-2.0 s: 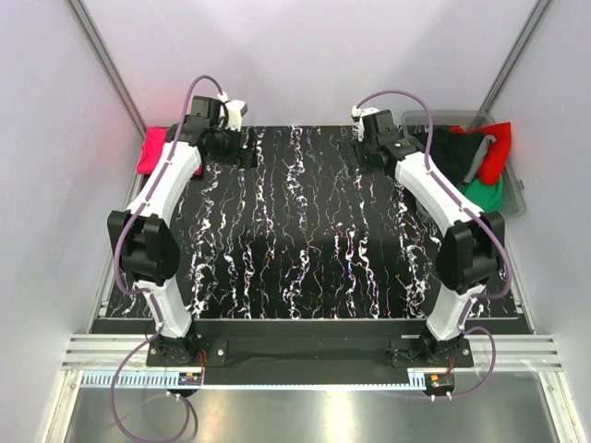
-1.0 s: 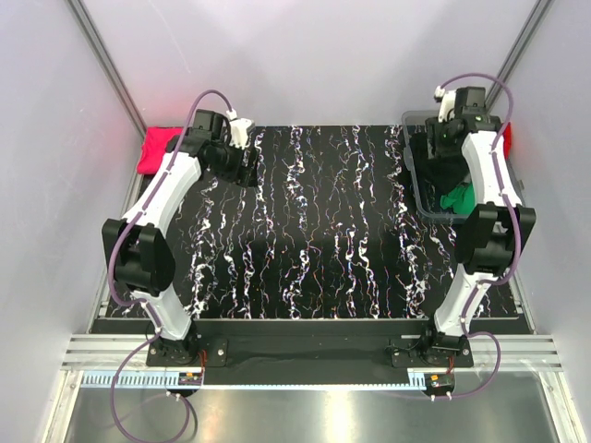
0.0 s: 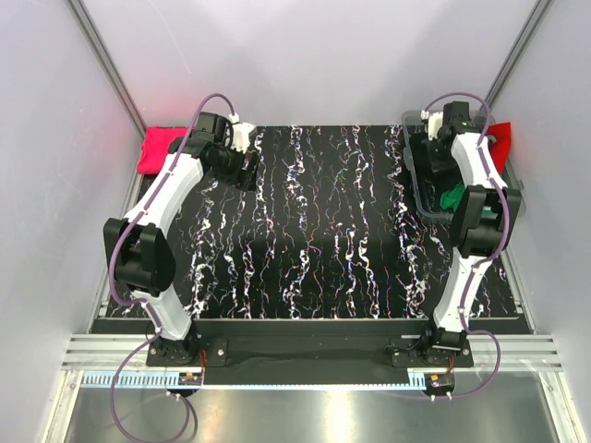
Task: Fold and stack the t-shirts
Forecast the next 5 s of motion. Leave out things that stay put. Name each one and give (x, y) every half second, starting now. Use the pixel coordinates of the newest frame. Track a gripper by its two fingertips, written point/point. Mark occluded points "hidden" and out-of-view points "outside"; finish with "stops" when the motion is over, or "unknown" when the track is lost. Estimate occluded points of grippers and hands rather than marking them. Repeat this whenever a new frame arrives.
black t-shirt with blue star: (449, 155) (418, 137) (314, 170) (312, 208) (313, 207) (313, 207) (313, 207) (311, 202) (308, 203) (327, 208) (327, 208)
left gripper: (240, 189)/(253, 191) (236, 189)/(249, 191) (225, 188)/(237, 190) (216, 200)/(228, 202) (214, 207)/(226, 209) (209, 207)/(222, 209) (209, 207)/(222, 209) (210, 206)/(223, 209) (221, 207)/(234, 209) (241, 220)/(253, 222) (258, 236)/(264, 236)
right gripper: (434, 172)/(440, 171) (425, 99)/(430, 98) (351, 93)/(355, 97) (353, 208)/(362, 205) (318, 181)/(328, 186) (316, 199)/(326, 206) (319, 207)/(325, 211) (319, 173)/(323, 176) (327, 136)/(332, 139) (367, 148)/(372, 150) (366, 148)/(370, 150)

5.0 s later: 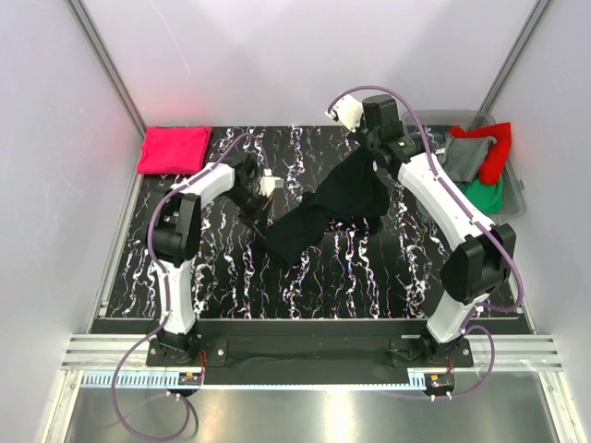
black t-shirt with blue star: (327, 208) (302, 166) (293, 190) (286, 221) (285, 224) (285, 224) (285, 224) (285, 224) (285, 224) (285, 224) (299, 229)
left gripper: (259, 236)/(264, 236) (227, 170)/(232, 168) (228, 193)/(235, 194) (232, 217)/(241, 221) (212, 242)/(222, 249) (206, 251)/(214, 258) (205, 257)/(213, 264) (209, 258)/(214, 263) (210, 256)/(213, 259) (208, 247)/(212, 249) (206, 218)/(210, 218)
right gripper: (366, 148)/(370, 150) (381, 102)/(385, 105) (380, 131)/(384, 134) (379, 162)/(383, 163) (379, 166)/(383, 168) (379, 168)/(383, 169) (379, 168)/(383, 170) (379, 170)/(383, 172) (379, 171)/(383, 173) (379, 171)/(383, 173) (391, 162)/(396, 165)

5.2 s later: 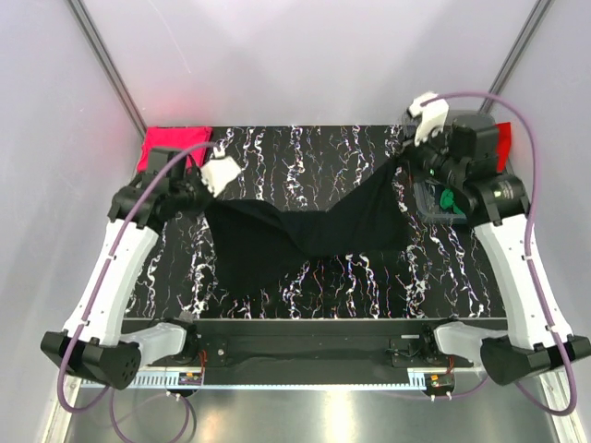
black t-shirt with blue star: (306, 232) (291, 233) (286, 234) (286, 234) (286, 234) (300, 225) (310, 220) (303, 232) stops
left gripper: (205, 205)/(209, 203) (214, 196)/(219, 194) (216, 197)/(221, 196) (217, 199)/(221, 197) (218, 201)/(223, 199) (210, 187)/(214, 185) (206, 176)/(210, 173) (221, 180)/(225, 178) (223, 182)/(228, 180) (226, 185)/(230, 183) (228, 187)/(233, 185)
right gripper: (398, 157)/(403, 161) (386, 172)/(396, 172) (385, 190)/(398, 188) (379, 193)/(391, 190) (375, 196)/(382, 193) (384, 172)/(389, 172) (388, 150)/(393, 152) (372, 157)/(381, 155) (394, 191)/(405, 191) (383, 243)/(395, 248) (380, 236)/(392, 241)

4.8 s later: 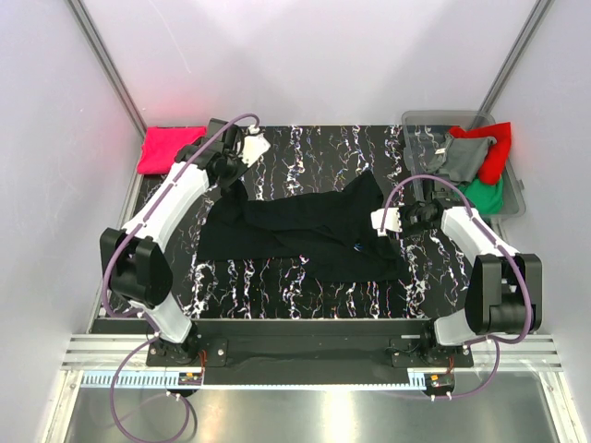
black t-shirt with blue star: (303, 233) (303, 233) (303, 233) (303, 233) (303, 232) (304, 226) (312, 190) (323, 160) (340, 164) (336, 204) (320, 227)
left gripper: (227, 186)/(232, 185) (229, 188)/(234, 186) (229, 188)/(234, 186) (230, 188)/(235, 186) (230, 188)/(235, 186) (228, 178)/(233, 176) (210, 133)/(215, 130) (176, 109)/(181, 105) (130, 108)/(137, 102) (68, 84)/(75, 80) (199, 128)/(205, 125)
right gripper: (380, 236)/(392, 242) (380, 235)/(392, 240) (380, 243)/(390, 245) (378, 241)/(385, 243) (378, 231)/(382, 232) (383, 175)/(388, 177) (411, 83)/(415, 86) (456, 34)/(461, 39) (521, 30)/(526, 34) outside (419, 46)/(424, 50)

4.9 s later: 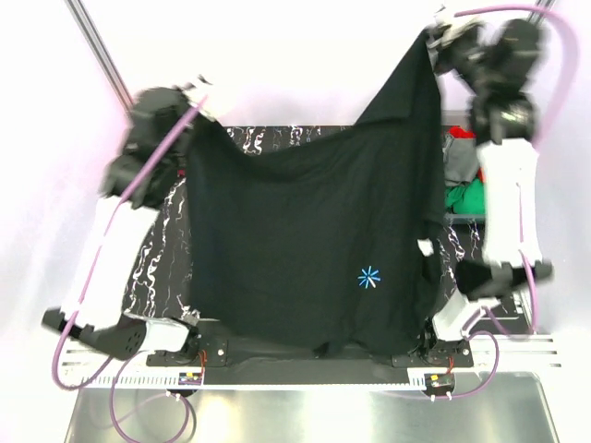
black t-shirt with blue star: (322, 227) (311, 227) (307, 223) (307, 209) (306, 209) (305, 211) (304, 213) (304, 217) (304, 222) (303, 226) (303, 229)
left gripper: (194, 122)/(199, 119) (221, 151)/(225, 150) (234, 140)/(239, 139) (236, 125)/(241, 124) (231, 133)/(236, 132) (229, 136)/(233, 135) (227, 139)/(232, 138) (225, 145)/(229, 144) (220, 156)/(225, 154) (216, 168)/(220, 166) (211, 183)/(216, 181)
right gripper: (427, 33)/(431, 37) (388, 100)/(392, 103) (380, 102)/(383, 105) (382, 92)/(386, 95) (381, 93)/(385, 96) (377, 95)/(381, 98) (378, 109)/(381, 111) (382, 121)/(386, 124) (387, 134)/(390, 136) (390, 147)/(394, 150) (394, 159)/(398, 162)

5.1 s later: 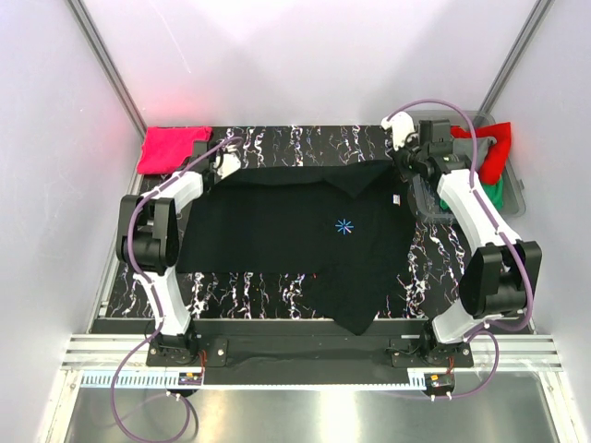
left gripper: (211, 186)/(215, 184) (208, 194)/(212, 192) (198, 206)/(205, 208) (200, 204)/(208, 207) stops
right gripper: (394, 161)/(398, 163) (392, 194)/(397, 196) (392, 196)/(399, 201) (388, 189)/(396, 195) (386, 181)/(395, 186) (381, 174)/(391, 181) (357, 202)/(369, 208) (354, 204)/(366, 209) (355, 204)/(365, 208) (359, 203)/(364, 206) (351, 210)/(355, 212)

